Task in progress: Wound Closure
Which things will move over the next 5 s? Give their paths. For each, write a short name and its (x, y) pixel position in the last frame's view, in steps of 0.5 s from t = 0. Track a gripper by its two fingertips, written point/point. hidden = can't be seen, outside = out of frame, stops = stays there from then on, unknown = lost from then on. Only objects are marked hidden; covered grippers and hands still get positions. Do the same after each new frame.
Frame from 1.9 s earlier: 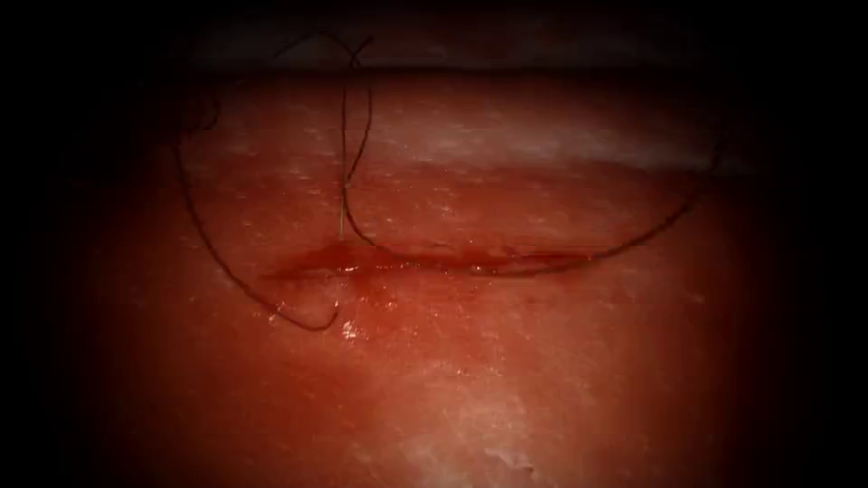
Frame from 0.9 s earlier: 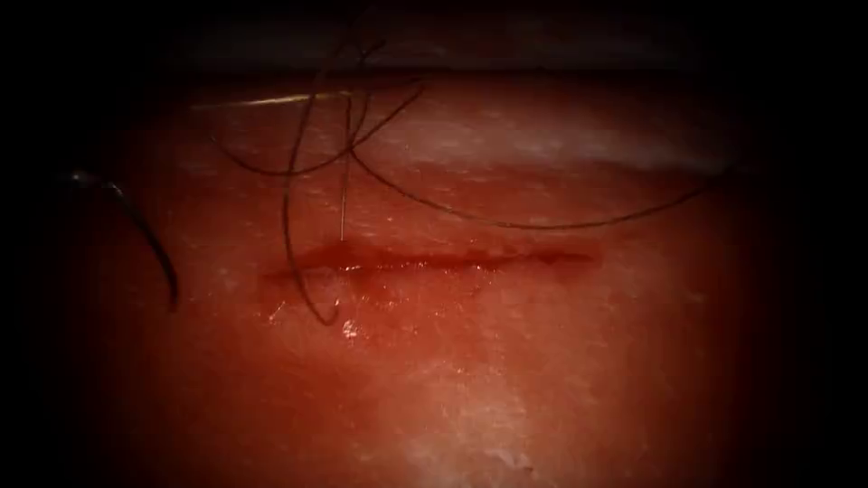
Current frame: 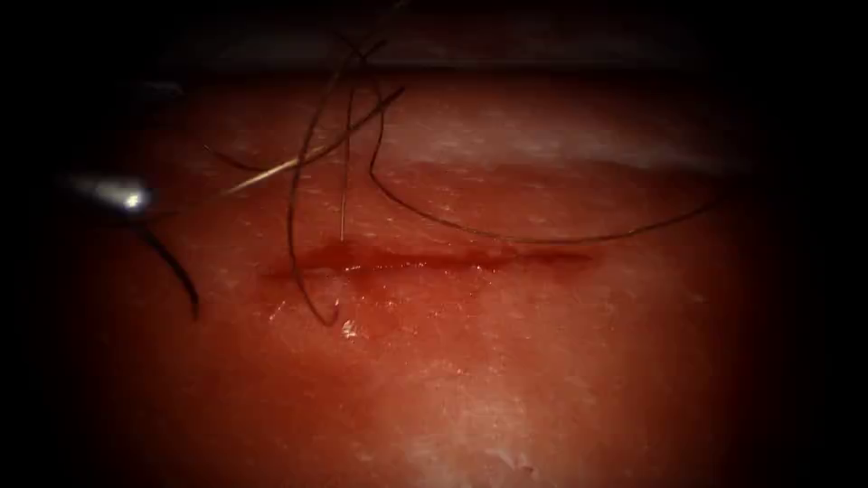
curved suture needle: (164, 258) (164, 258) (164, 258) (253, 288) hidden hidden hidden hidden (483, 47) stops
thin suture thread: (391, 168) (391, 168) (395, 168) (403, 151) (401, 140) (397, 132) (408, 131) (424, 132) (439, 133) stops
left gripper: (147, 201)/(182, 89) (205, 249)/(228, 144) (225, 198)/(231, 163) outside outside outside outside outside outside outside (343, 103)/(340, 46)
right gripper: outside outside outside outside outside (431, 431)/(435, 422) (425, 434)/(429, 424) (417, 437)/(421, 427) (409, 440)/(413, 430) stops

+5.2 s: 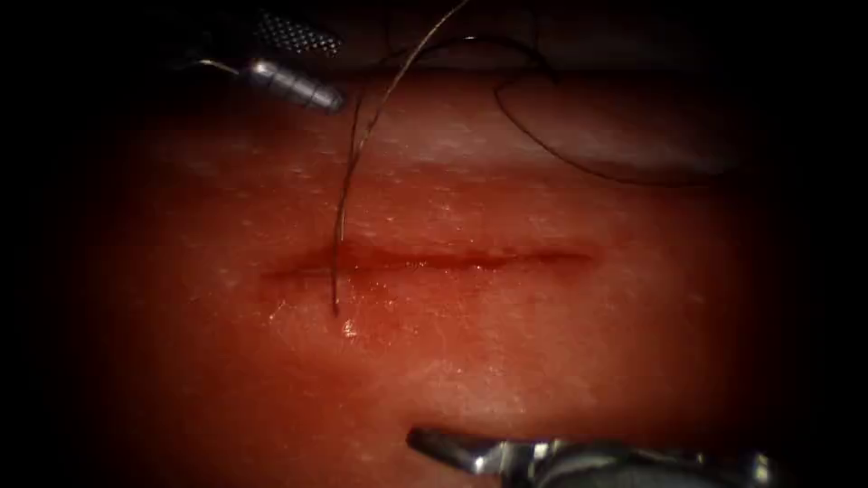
curved suture needle: (483, 47) (483, 47) (483, 47) (490, 57) (488, 62) stops
thin suture thread: (442, 133) (442, 133) (442, 133) (410, 174) (411, 172) (413, 170) (415, 168) (415, 168) (419, 154) (420, 151) (410, 160)
left gripper: (343, 103)/(340, 46) (449, 28)/(457, 0) (477, 34)/(481, 23) (320, 73)/(323, 62) (311, 89)/(313, 77) (302, 104)/(304, 92) (293, 119)/(294, 107) (289, 127)/(290, 114) (319, 89)/(317, 49) (349, 35)/(358, 5) (396, 78)/(410, 4)
right gripper: (407, 441)/(411, 431) (407, 442)/(411, 432) (406, 443)/(410, 434) (340, 396)/(346, 385) (267, 354)/(292, 310) (193, 313)/(237, 236) (119, 271)/(183, 161) (162, 244)/(187, 193) (209, 262)/(217, 237) (231, 311)/(240, 289) (230, 329)/(237, 309)

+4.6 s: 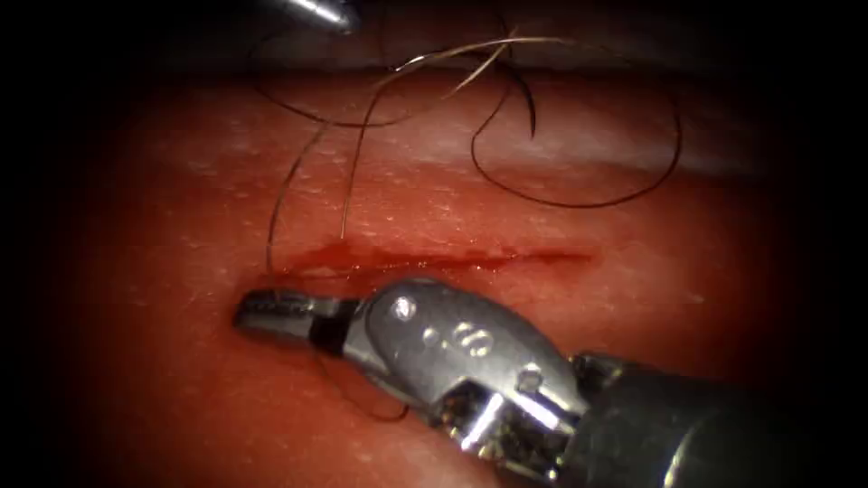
thin suture thread: (420, 152) (407, 163) (401, 163) (396, 165) (382, 168) (369, 168) (380, 168) (401, 157) (392, 162) (388, 163) (403, 169)
left gripper: (354, 24)/(366, 0) (407, 91)/(420, 5) (467, 133)/(473, 41) (471, 140)/(479, 47) (492, 155)/(499, 65) (503, 157)/(511, 65) (427, 87)/(438, 73) outside (469, 145)/(479, 62) (488, 149)/(496, 84) (516, 133)/(522, 111)
right gripper: (235, 321)/(243, 300) (229, 331)/(236, 312) (217, 332)/(224, 313) (210, 335)/(217, 316) (208, 338)/(214, 320) (205, 336)/(212, 320) (220, 335)/(226, 319) (246, 334)/(254, 318) (234, 336)/(242, 320) (227, 339)/(235, 323) (225, 340)/(233, 324)

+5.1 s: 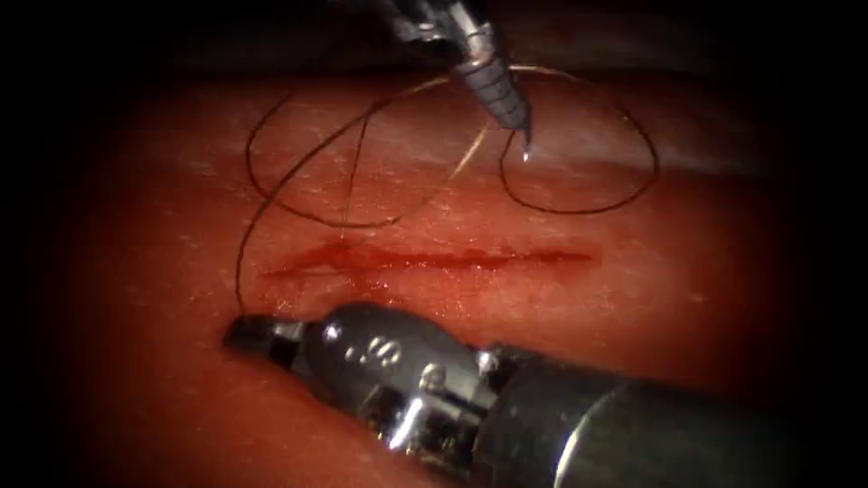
curved suture needle: (498, 81) (520, 78) (533, 74) (533, 71) (533, 69) (535, 70) (540, 75) (547, 84) (547, 97) (547, 112) (547, 115)
thin suture thread: (407, 171) (395, 152) (382, 145) (369, 156) (369, 155) (365, 202) (387, 193) (422, 177) (441, 167) (455, 159) (463, 176)
left gripper: (522, 129)/(528, 117) outside outside (323, 14)/(323, 3) (338, 39)/(339, 26) (339, 61)/(340, 47) (365, 83)/(366, 68) (408, 103)/(409, 88) (409, 110)/(410, 97) (401, 113)/(401, 103) (372, 129)/(372, 119)
right gripper: (225, 340)/(233, 324) (255, 335)/(263, 318) (281, 351)/(295, 310) (302, 396)/(330, 299) (374, 317)/(384, 290) (391, 312)/(405, 243) (345, 283)/(352, 260) (284, 277)/(290, 256) (245, 276)/(251, 255) (211, 276)/(218, 255) (276, 220)/(296, 178)

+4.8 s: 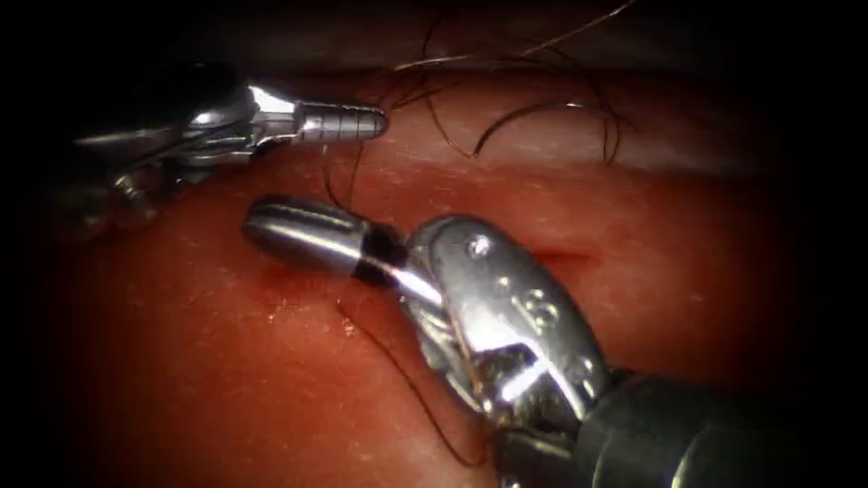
curved suture needle: (547, 115) (547, 115) (547, 115) (529, 101) (511, 86) (496, 74) (492, 71) (489, 68) (529, 109) (543, 119) (546, 119)
thin suture thread: (467, 168) (458, 187) (431, 171) (437, 167) (443, 163) (447, 161) (445, 168) (443, 175) (455, 142) stops
left gripper: (385, 126)/(385, 117) (351, 133)/(351, 122) (330, 164)/(330, 152) (371, 139)/(371, 128) (413, 115)/(413, 104) (442, 98)/(442, 89) (423, 115)/(423, 104) (404, 132)/(404, 120) (396, 163)/(396, 148) (399, 160)/(399, 147) (404, 149)/(404, 137)
right gripper: (245, 225)/(254, 205) (323, 213)/(361, 138) (400, 186)/(443, 125) (327, 215)/(368, 154) (254, 244)/(293, 183) (200, 272)/(241, 210) (226, 294)/(277, 228) (251, 317)/(314, 247) (248, 341)/(302, 291) (200, 351)/(248, 286) (144, 357)/(186, 268)

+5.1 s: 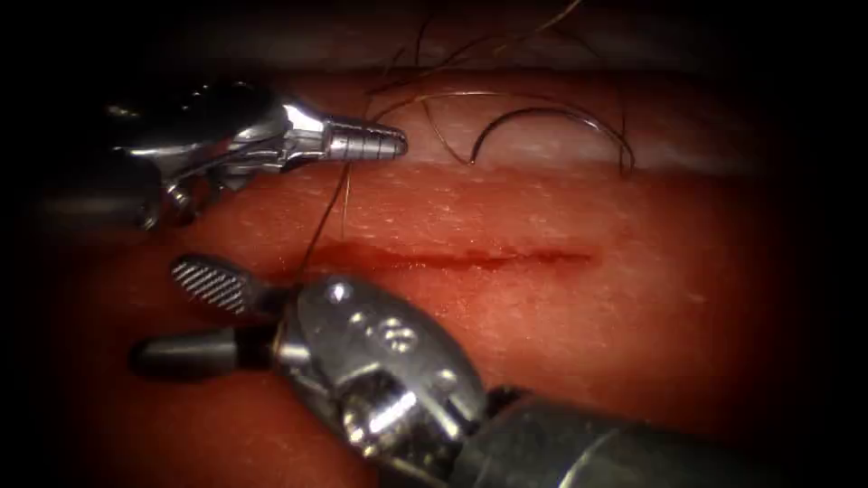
thin suture thread: (450, 141) (458, 146) (464, 152) (462, 161) (463, 160) (457, 146) (453, 135) (451, 132) (449, 129) (435, 121) (396, 119)
left gripper: (406, 146)/(406, 136) (368, 167)/(368, 155) (340, 188)/(340, 176) (326, 215)/(326, 203) (333, 222)/(333, 211) (348, 194)/(348, 184) (361, 171)/(361, 160) (360, 166)/(360, 156) (356, 155)/(356, 144) (343, 123)/(343, 114) outside
right gripper: (133, 358)/(174, 264) (200, 302)/(244, 210) (266, 255)/(313, 168) (322, 245)/(372, 174) (353, 210)/(402, 150) (357, 176)/(407, 129) (357, 144)/(406, 108) (344, 118)/(383, 93) (336, 99)/(363, 84) (338, 118)/(350, 108) (319, 168)/(330, 156)

